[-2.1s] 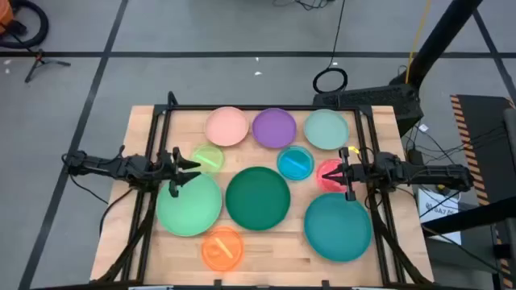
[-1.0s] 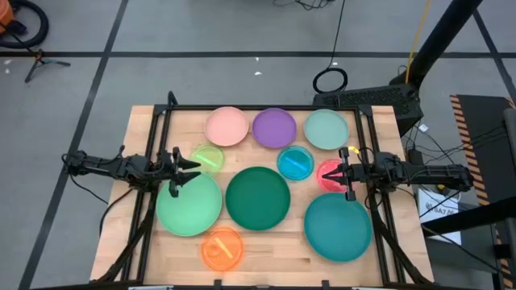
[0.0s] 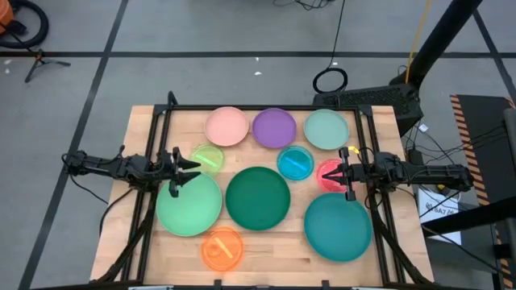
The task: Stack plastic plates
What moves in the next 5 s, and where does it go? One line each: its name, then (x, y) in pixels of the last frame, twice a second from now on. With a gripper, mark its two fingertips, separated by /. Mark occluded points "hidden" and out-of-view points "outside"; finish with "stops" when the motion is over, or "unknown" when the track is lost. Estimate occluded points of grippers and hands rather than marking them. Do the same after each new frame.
robot's left gripper: (201, 166)/(200, 174) (200, 164)/(199, 171) (197, 159)/(197, 168) (188, 150)/(188, 159) (183, 146)/(183, 156) (185, 148)/(186, 158) (184, 147)/(186, 158) (175, 140)/(178, 151) (164, 134)/(169, 145) (159, 131)/(165, 142) (160, 132)/(165, 142)
robot's right gripper: (321, 178)/(321, 178) (321, 172)/(321, 171) (319, 164)/(319, 164) (305, 162)/(305, 162) (290, 164)/(290, 164) (285, 186)/(285, 186) (284, 196)/(284, 196) (298, 196)/(299, 195) (279, 179)/(279, 178) (264, 176)/(264, 176) (243, 174)/(244, 173)

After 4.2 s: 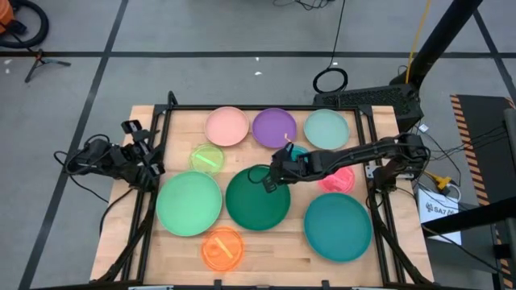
robot's right gripper: (271, 176)/(271, 176) (255, 172)/(255, 171) (242, 172)/(246, 167) (255, 177)/(258, 168) (256, 173)/(259, 163) (261, 170)/(264, 161) (259, 169)/(263, 160) (260, 169)/(264, 160) (261, 170)/(264, 163) (261, 166)/(262, 166) (265, 159)/(265, 159)

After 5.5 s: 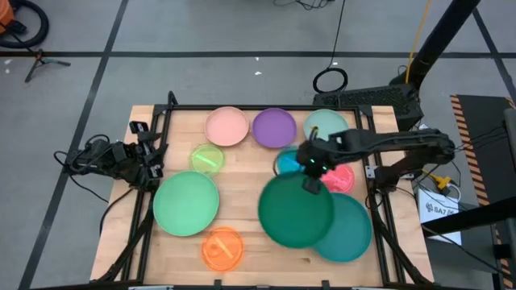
large dark green plate: (296, 209) (316, 217) (332, 223) (338, 226) (339, 228) (338, 227) stops
robot's left gripper: (165, 134)/(169, 145) (171, 137)/(173, 148) (173, 139)/(175, 149) (173, 139)/(175, 149) (174, 139)/(175, 150) (174, 139)/(175, 150) (174, 139)/(175, 150) (184, 145)/(185, 155) (205, 156)/(206, 165) (206, 169)/(207, 176) (214, 176)/(214, 183)
robot's right gripper: (304, 174)/(304, 174) (336, 188)/(336, 188) (342, 191)/(343, 190) (345, 192)/(347, 189) (323, 208)/(324, 207) (331, 218)/(331, 218) (329, 215)/(329, 215) (311, 201)/(311, 201) (290, 183)/(290, 183) (282, 179)/(282, 179) (288, 170)/(288, 170)

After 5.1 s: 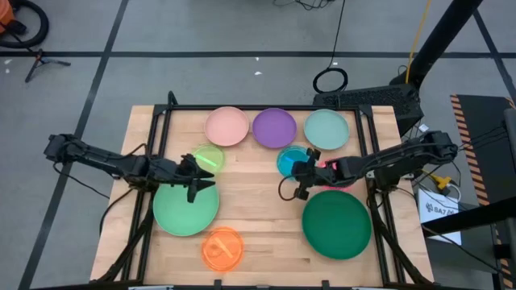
large light green plate: (186, 203) (186, 203) (186, 203) (186, 203) (186, 203) (186, 203) (187, 209) (192, 204) (200, 191) (207, 178) (224, 163)
robot's left gripper: (215, 177)/(216, 184) (215, 182)/(214, 191) (217, 190)/(212, 198) (219, 187)/(215, 195) (219, 188)/(213, 195) (219, 188)/(213, 195) (215, 190)/(212, 193) (210, 190)/(210, 190) (205, 181)/(205, 181) (205, 156)/(205, 156) (215, 135)/(216, 136)

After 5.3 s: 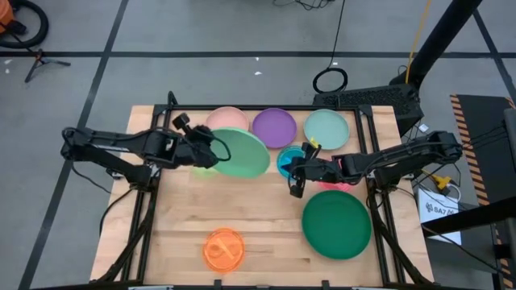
large light green plate: (237, 153) (239, 153) (246, 153) (250, 153) (256, 162) (264, 175) (320, 223) (335, 230) (338, 226) stops
robot's left gripper: (211, 130)/(211, 130) (210, 133)/(210, 134) (216, 134)/(216, 134) (219, 134)/(220, 135) (218, 131)/(224, 139) (218, 140)/(222, 152) (218, 152)/(221, 165) stops
robot's right gripper: (281, 167)/(281, 167) (270, 169)/(274, 161) (270, 157)/(275, 150) (275, 148)/(276, 147) (275, 149)/(275, 148) (286, 162)/(286, 162) (330, 198)/(330, 197) (345, 204)/(345, 203) (345, 202)/(347, 199) (345, 202)/(348, 196) (345, 203)/(351, 196)

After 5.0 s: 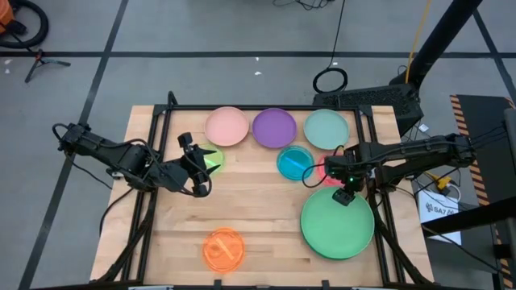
robot's left gripper: (217, 152)/(220, 165) (217, 152)/(220, 165) (217, 152)/(220, 165) (214, 153)/(218, 165) (213, 161)/(216, 173) (212, 157)/(215, 168) (213, 141)/(217, 152) (204, 137)/(209, 148) (195, 130)/(200, 141) (186, 126)/(193, 137) (186, 126)/(193, 137)
robot's right gripper: (345, 203)/(351, 196) (349, 203)/(356, 195) (356, 203)/(364, 195) (333, 200)/(339, 194) (305, 183)/(309, 178) (286, 171)/(289, 166) (273, 158)/(278, 152) (264, 148)/(268, 142) (258, 137)/(261, 132) (258, 139)/(261, 133) (264, 148)/(266, 140)

